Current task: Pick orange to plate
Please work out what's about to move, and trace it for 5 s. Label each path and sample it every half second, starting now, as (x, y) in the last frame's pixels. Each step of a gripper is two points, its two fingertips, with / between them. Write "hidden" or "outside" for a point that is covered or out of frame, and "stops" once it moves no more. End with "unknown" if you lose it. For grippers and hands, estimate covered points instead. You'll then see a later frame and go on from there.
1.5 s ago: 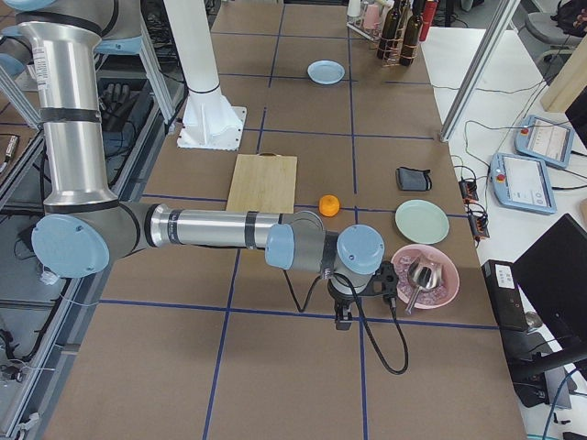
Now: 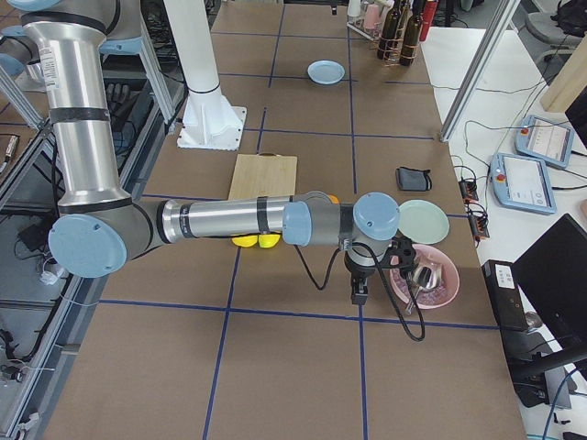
light blue plate: (326, 71) (326, 71) (326, 71) (326, 71) (326, 71) (326, 71) (326, 71) (326, 71) (332, 67) (348, 57) (346, 72)
robot's left gripper: (333, 12)/(333, 19) (327, 33)/(328, 40) (326, 44)/(326, 50) (327, 53)/(327, 61) (326, 57)/(325, 66) (326, 57)/(325, 67) (325, 60)/(325, 67) (325, 64)/(325, 65) (333, 50)/(333, 51) (352, 39)/(352, 40) (339, 73)/(339, 73)
robot's right gripper: (357, 261)/(357, 294) (361, 256)/(363, 289) (360, 254)/(363, 286) (360, 253)/(364, 284) (361, 251)/(364, 282) (361, 250)/(364, 282) (361, 249)/(364, 281) (361, 248)/(364, 280) (361, 246)/(364, 278) stops

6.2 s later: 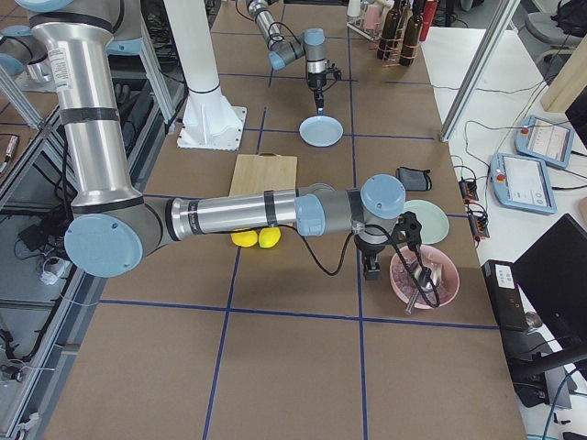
orange: hidden (329, 205) (329, 205) (329, 205) (329, 205) (329, 205) (329, 205) (329, 205) (330, 201) (331, 177) (332, 139)
robot's left gripper: (319, 115)/(319, 116) (325, 105)/(327, 111) (330, 91)/(331, 98) (333, 73)/(334, 81) (339, 60)/(338, 69) (339, 59)/(339, 68) (339, 59)/(339, 68) (339, 59)/(339, 68) (339, 59)/(339, 68) (343, 54)/(342, 64) (349, 40)/(346, 50)
robot's right gripper: (362, 242)/(367, 273) (360, 227)/(365, 257) (348, 189)/(350, 214) (340, 181)/(341, 203) (331, 183)/(333, 204) (328, 191)/(329, 210) (329, 193)/(331, 212) (328, 197)/(330, 216) (332, 191)/(334, 206) (338, 165)/(340, 179) (333, 133)/(335, 146)

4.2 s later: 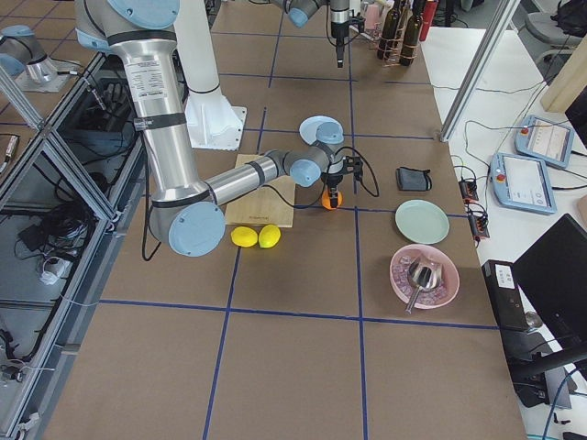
orange: (331, 199) (332, 160) (331, 133) (327, 131) (323, 130) stops
robot's left gripper: (340, 58)/(340, 67) (346, 49)/(344, 59) (349, 33)/(345, 43) (348, 29)/(344, 40) (348, 29)/(344, 39) (348, 28)/(344, 39) (349, 15)/(344, 26) outside/(341, 6) outside outside outside
robot's right gripper: (334, 183)/(336, 198) (337, 149)/(339, 162) (331, 126)/(332, 138) (324, 124)/(325, 135) (322, 122)/(324, 134) (327, 111)/(330, 125) (338, 110)/(341, 127) (344, 132)/(351, 152) (350, 182)/(359, 205) (346, 235)/(351, 264) (340, 259)/(343, 290)

